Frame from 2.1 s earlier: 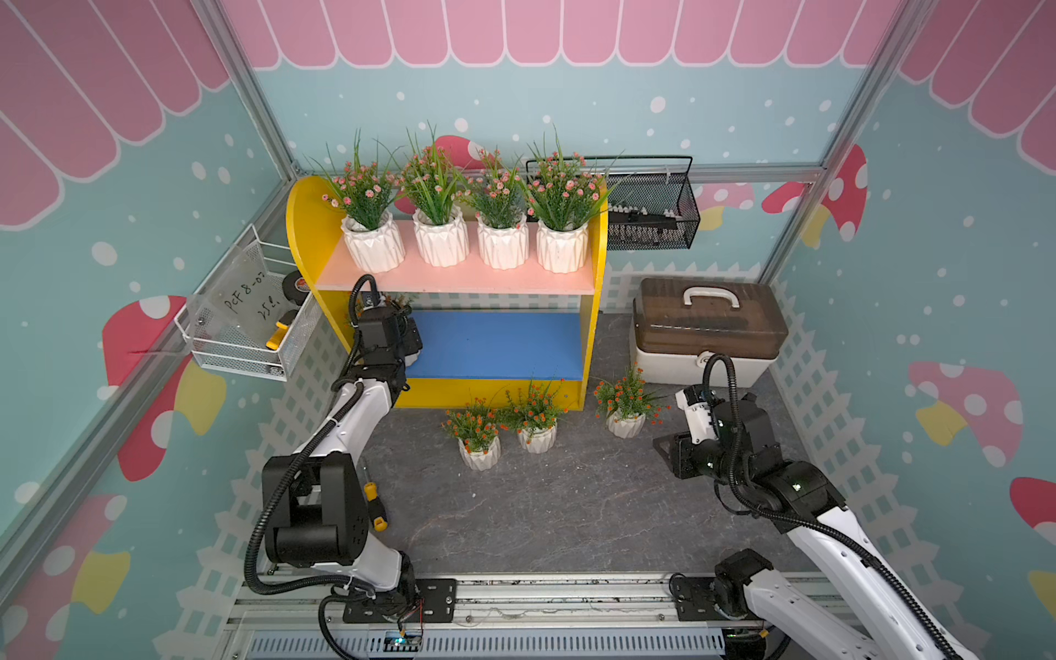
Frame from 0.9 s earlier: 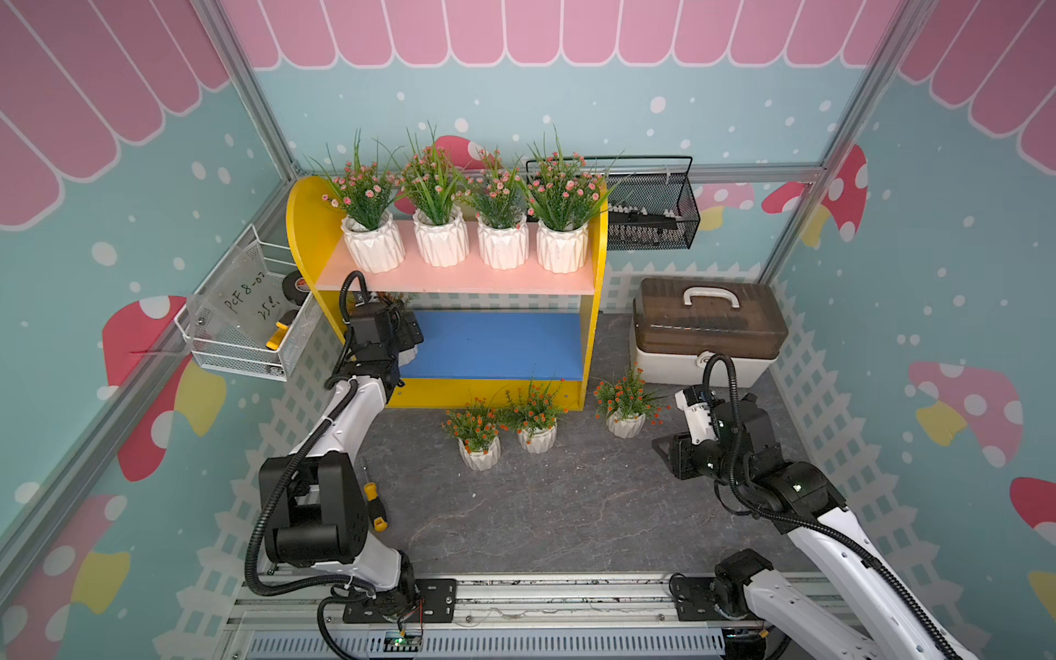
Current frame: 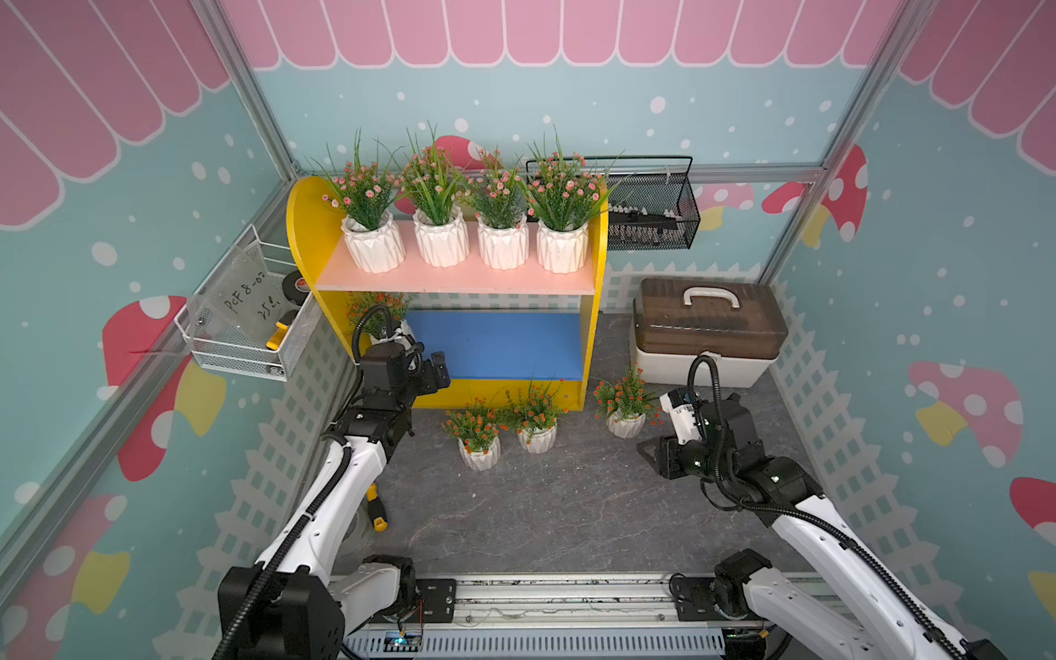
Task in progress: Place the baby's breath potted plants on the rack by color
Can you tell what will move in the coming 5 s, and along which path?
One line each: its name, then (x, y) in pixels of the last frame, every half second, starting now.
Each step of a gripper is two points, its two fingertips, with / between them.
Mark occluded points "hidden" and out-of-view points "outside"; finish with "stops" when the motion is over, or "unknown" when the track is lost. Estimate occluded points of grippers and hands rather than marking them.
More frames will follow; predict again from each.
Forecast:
orange-flowered plant in white pot: (535, 422) (535, 422) (535, 422) (535, 422) (534, 422) (533, 422) (536, 426) (564, 451) (577, 464) (585, 469) (595, 454)
robot's left gripper: (397, 363)/(441, 356) (421, 384)/(466, 382) (424, 395)/(470, 394) (422, 396)/(468, 393) (427, 398)/(473, 396) (429, 398)/(475, 397) (434, 397)/(479, 397) (455, 396)/(498, 402) (489, 399)/(530, 417) (505, 413)/(543, 436) (513, 423)/(549, 450)
robot's right gripper: (637, 447)/(651, 444) (594, 456)/(605, 453) (571, 432)/(580, 430) (558, 419)/(567, 418) (552, 418)/(561, 417) (547, 416)/(556, 415) (550, 417)/(553, 416) (583, 447)/(585, 446) (599, 463)/(604, 461) (600, 462)/(602, 462) (616, 447)/(617, 446)

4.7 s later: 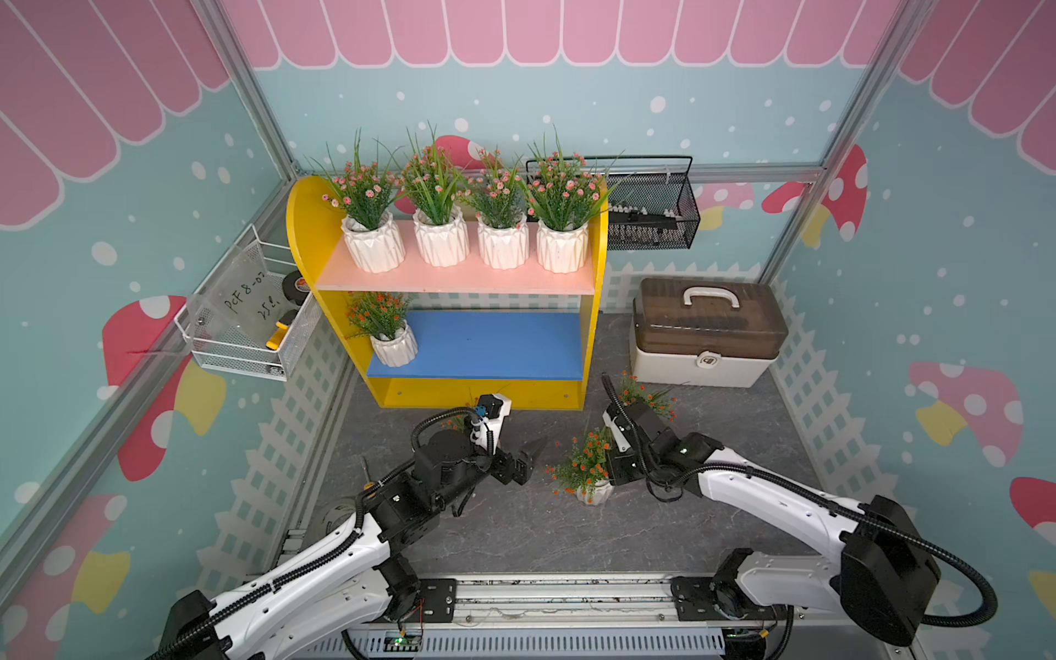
orange-flowered plant in white pot: (587, 470) (599, 446) (597, 442) (599, 441) (600, 444) (602, 447) (601, 453) (596, 454) (571, 426) (542, 368) (500, 345)
robot's left gripper: (508, 416)/(546, 440) (516, 424)/(552, 453) (550, 440)/(578, 479) (578, 434)/(605, 475) (591, 427)/(618, 466) (596, 427)/(620, 463) (597, 433)/(619, 465) (586, 436)/(608, 467) (557, 411)/(583, 437) (524, 355)/(556, 371) (479, 334)/(512, 339)
robot's right gripper: (607, 463)/(609, 463) (617, 436)/(619, 436) (614, 435)/(615, 435) (607, 436)/(609, 436) (608, 438)/(609, 437) (609, 439)/(611, 438) (609, 441)/(611, 441) (617, 434)/(626, 430) (649, 441)/(662, 438) (653, 446)/(666, 443) (656, 448)/(669, 446)

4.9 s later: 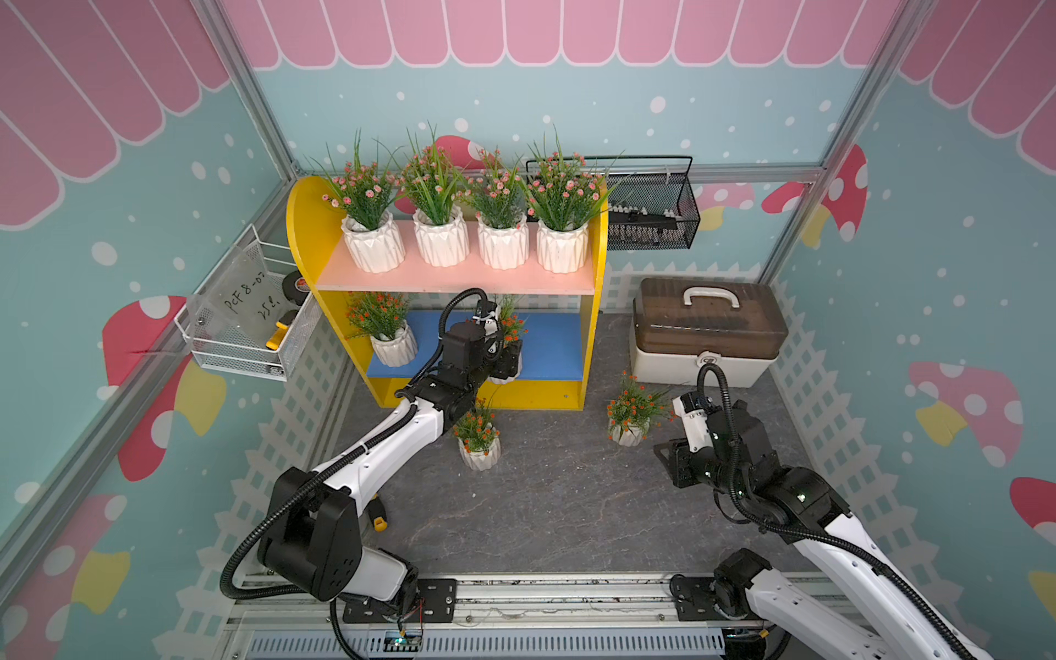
orange-flowered plant in white pot: (503, 346) (480, 335) (460, 330) (451, 330) (447, 330) stops
robot's left gripper: (485, 336)/(518, 342) (455, 324)/(489, 325) (439, 319)/(473, 318) (424, 324)/(457, 320) (421, 324)/(459, 318) (419, 326)/(459, 319) (428, 336)/(469, 332) (459, 363)/(502, 367) (463, 388)/(506, 392) (451, 397)/(495, 399) (449, 399)/(493, 402)
robot's right gripper: (655, 448)/(668, 446) (656, 449)/(669, 447) (657, 451)/(670, 448) (656, 451)/(670, 449) (655, 451)/(668, 449) (652, 450)/(666, 447) (632, 444)/(645, 442) (593, 449)/(604, 445) (560, 446)/(570, 441) (538, 437)/(548, 433) (526, 433)/(535, 429)

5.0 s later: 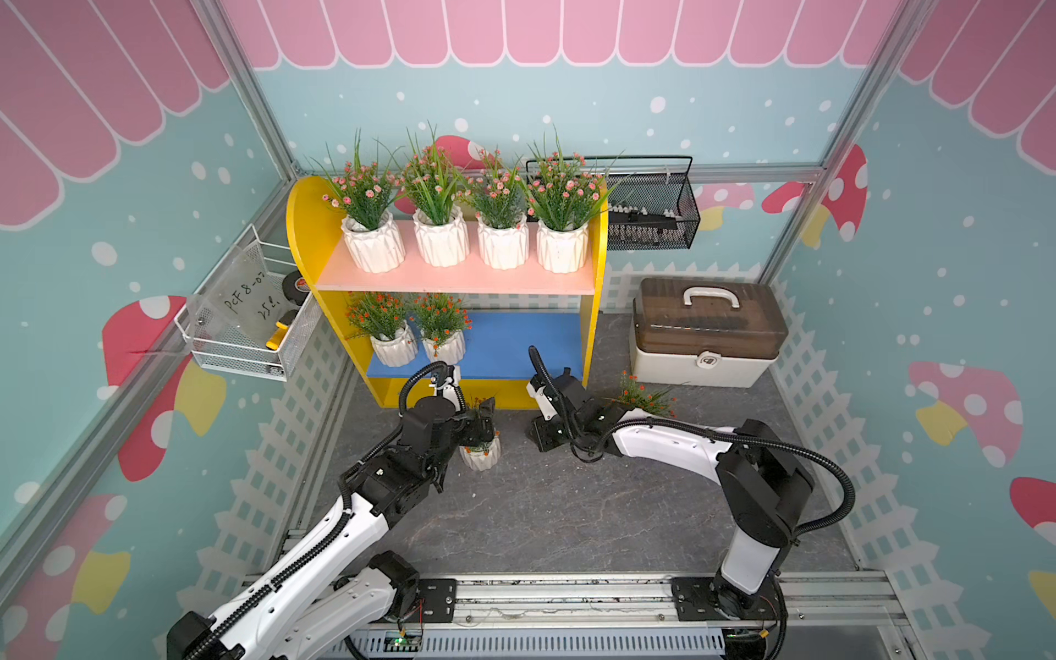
orange-flowered plant in white pot: (477, 437) (477, 437) (477, 437) (477, 437) (480, 439) (517, 442) (558, 445) (562, 439) stops
robot's left gripper: (449, 399)/(493, 402) (447, 401)/(491, 403) (445, 404)/(489, 407) (444, 406)/(488, 409) (443, 406)/(487, 409) (444, 407)/(488, 409) (466, 411)/(507, 418) (490, 415)/(528, 431) (515, 429)/(549, 454) (538, 429)/(570, 457) (546, 423)/(577, 451)
robot's right gripper: (526, 433)/(535, 429) (501, 431)/(510, 427) (494, 430)/(504, 426) (487, 431)/(496, 427) (490, 427)/(491, 426) (534, 426)/(536, 426) (571, 435)/(572, 435) (574, 426)/(576, 425) stops

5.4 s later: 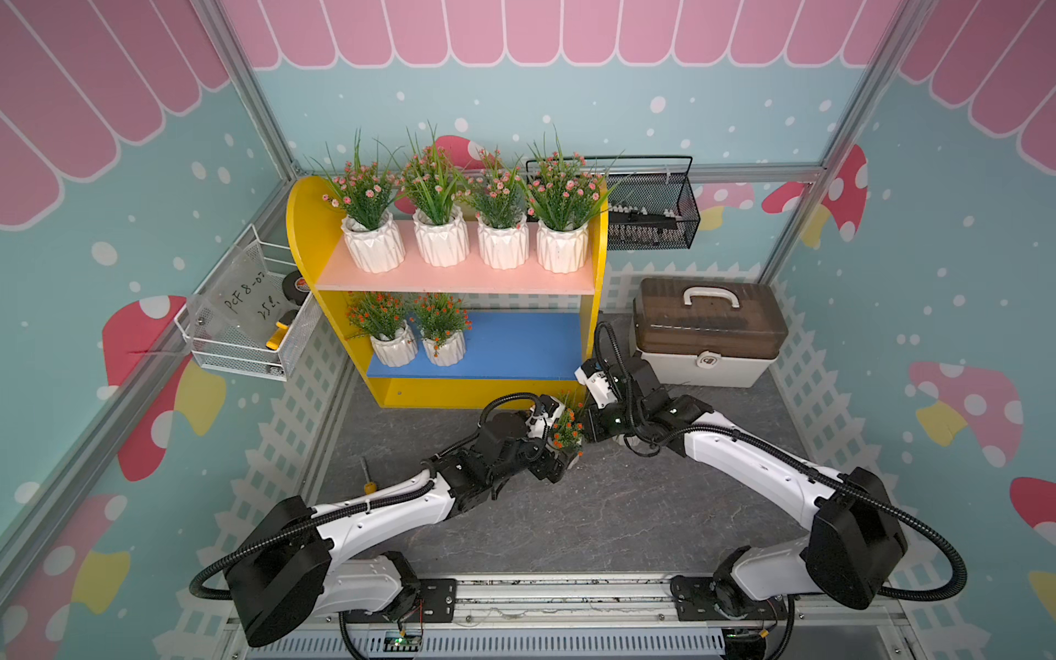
orange-flowered plant in white pot: (564, 436) (564, 439) (564, 439) (564, 439) (564, 439) (564, 438) (556, 440) (538, 414) (526, 384) (520, 351) (510, 334)
robot's left gripper: (547, 421)/(579, 449) (549, 420)/(579, 447) (552, 423)/(582, 450) (552, 423)/(582, 451) (552, 423)/(582, 451) (551, 423)/(579, 447) (542, 424)/(570, 446) (522, 414)/(552, 433) (500, 368)/(536, 379) (495, 340)/(530, 346) (484, 329)/(518, 330)
robot's right gripper: (569, 423)/(571, 422) (569, 427)/(570, 427) (569, 426)/(571, 426) (570, 426)/(571, 425) (570, 425)/(571, 425) (568, 423)/(569, 423) (567, 418)/(575, 415) (601, 413)/(612, 410) (616, 428)/(631, 423) (623, 434)/(639, 429) (628, 436)/(645, 432)

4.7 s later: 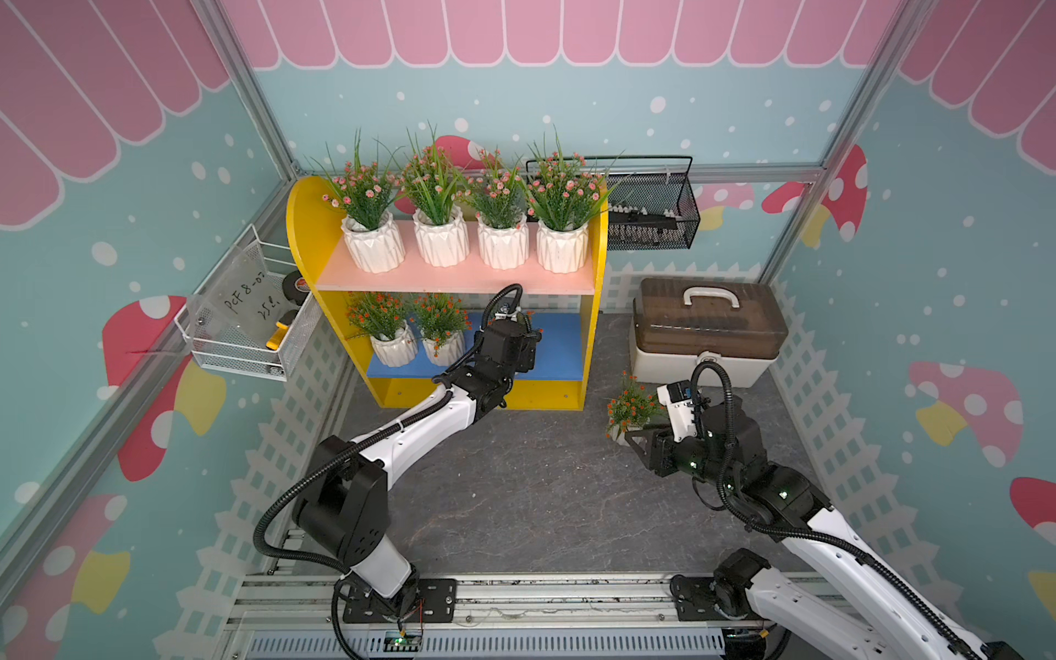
orange-flowered plant in white pot: (518, 338) (505, 332) (500, 332) stops
robot's left gripper: (492, 333)/(526, 337) (481, 330)/(515, 330) (476, 329)/(515, 327) (475, 330)/(516, 328) (483, 338)/(526, 341) (497, 369)/(540, 378) (495, 397)/(538, 405) stops
robot's right gripper: (626, 434)/(643, 430) (629, 437)/(646, 432) (629, 438)/(646, 433) (629, 439)/(647, 435) (634, 434)/(653, 432) (653, 435)/(671, 436) (658, 439)/(667, 440) (655, 431)/(661, 432) (649, 418)/(654, 419) (645, 414)/(652, 415) (642, 409)/(644, 410)

